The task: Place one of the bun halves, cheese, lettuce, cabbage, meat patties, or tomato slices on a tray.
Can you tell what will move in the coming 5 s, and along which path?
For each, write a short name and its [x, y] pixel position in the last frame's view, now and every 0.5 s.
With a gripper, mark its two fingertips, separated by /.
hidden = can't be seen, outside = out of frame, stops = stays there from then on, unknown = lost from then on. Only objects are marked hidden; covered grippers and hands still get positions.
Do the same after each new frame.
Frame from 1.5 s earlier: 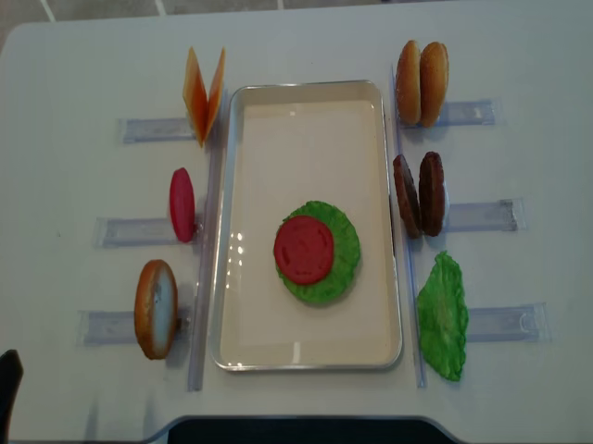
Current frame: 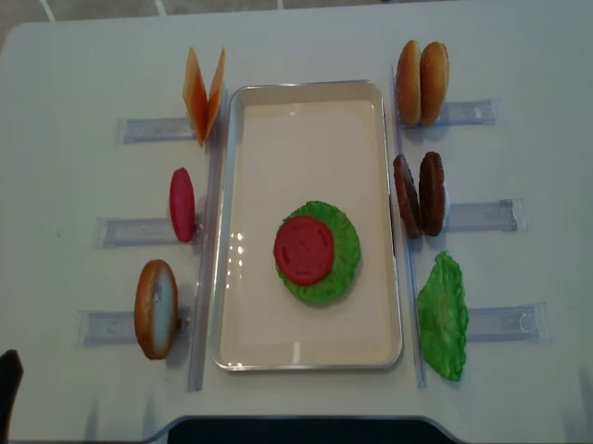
right gripper: outside outside outside [546, 128]/[567, 130] [463, 136]/[508, 136] [399, 153]/[454, 152] [373, 183]/[425, 178] [365, 192]/[417, 188] [373, 194]/[423, 188] [375, 200]/[423, 193] [385, 203]/[424, 197]

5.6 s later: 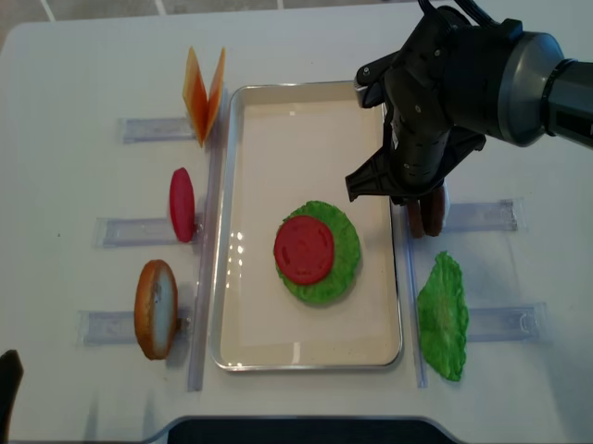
brown meat patty: [413, 196] [412, 170] [384, 166] [317, 177] [302, 206] [300, 238] [306, 236] [306, 239] [308, 240] [316, 245] [319, 246]
right gripper: [402, 203]/[420, 199] [405, 174]/[422, 170] [381, 166]/[397, 164] [321, 176]/[333, 179] [305, 202]/[317, 206] [301, 231]/[313, 234] [309, 226]/[320, 230] [309, 232]/[320, 235] [310, 231]/[324, 235] [310, 216]/[341, 224] [376, 194]/[409, 207]

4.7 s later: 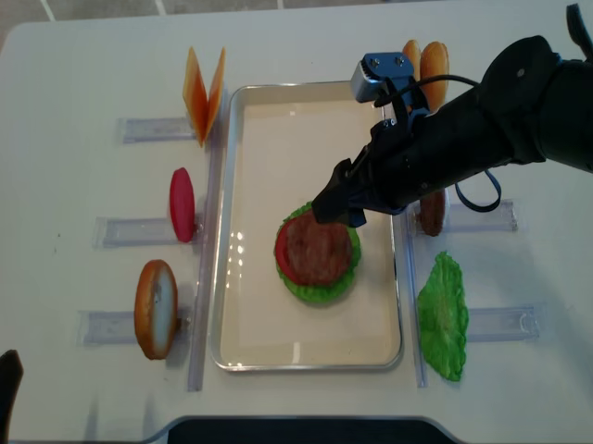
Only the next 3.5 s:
right gripper: [315, 210]/[350, 220] [410, 186]/[442, 199] [467, 171]/[497, 187] outside outside outside outside outside

